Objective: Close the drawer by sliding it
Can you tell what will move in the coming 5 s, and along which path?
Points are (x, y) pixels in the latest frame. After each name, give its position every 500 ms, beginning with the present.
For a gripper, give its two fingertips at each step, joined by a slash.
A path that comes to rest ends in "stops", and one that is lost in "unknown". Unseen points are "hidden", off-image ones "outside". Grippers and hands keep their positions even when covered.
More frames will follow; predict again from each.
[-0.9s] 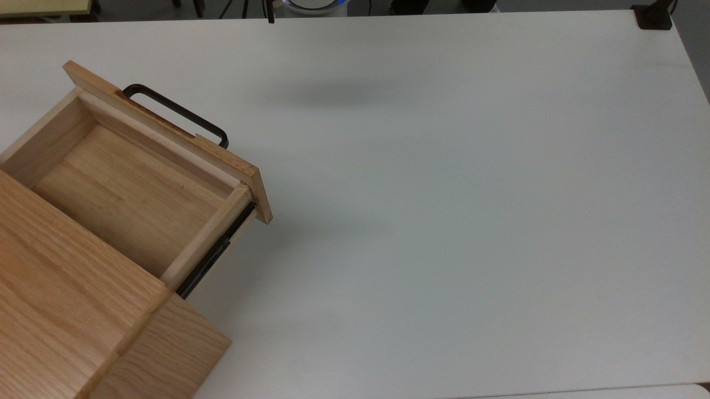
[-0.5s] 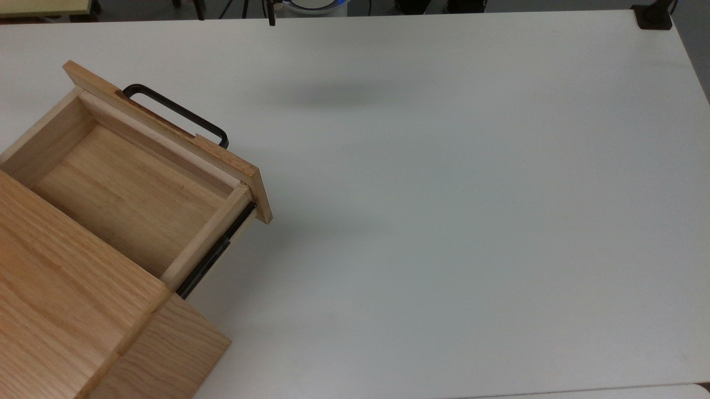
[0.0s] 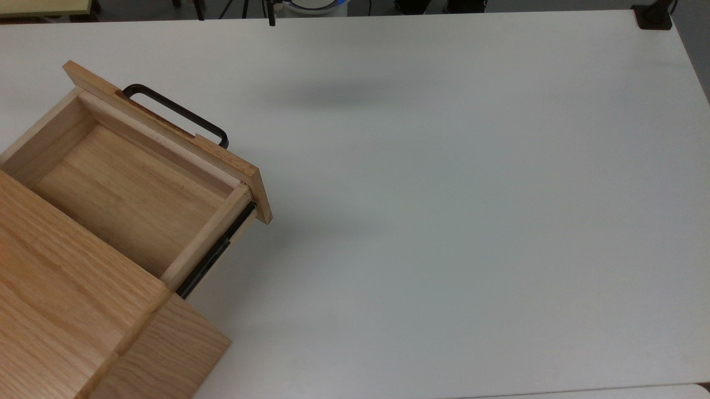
wooden drawer with black handle: (133, 191) (133, 191) (133, 191) (133, 191) (124, 200) (85, 242) (54, 274) (44, 285) stops
gripper: (206, 16)/(271, 21) (187, 14)/(251, 21) (185, 47)/(236, 61) (210, 111)/(212, 112) (200, 132)/(200, 133) (153, 162)/(153, 163) (118, 194)/(118, 194) (103, 199)/(103, 199) (101, 200)/(101, 200) (99, 200)/(99, 200) (102, 195)/(102, 195)

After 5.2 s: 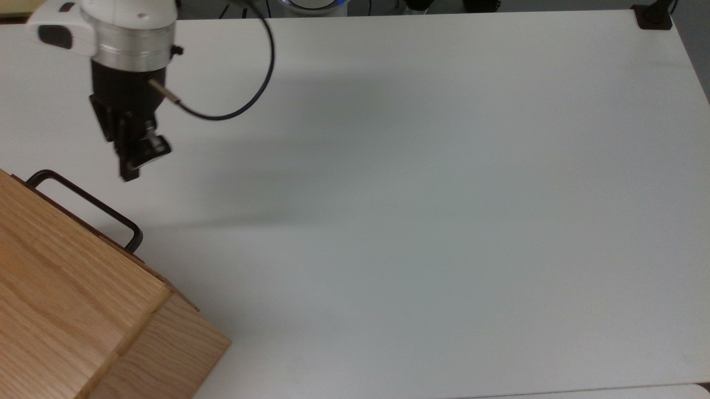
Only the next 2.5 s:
gripper: (126, 179)/(126, 179) (188, 122)/(188, 122) (253, 57)/(253, 57) (250, 47)/(261, 47) (219, 37)/(278, 41) (200, 29)/(264, 36)

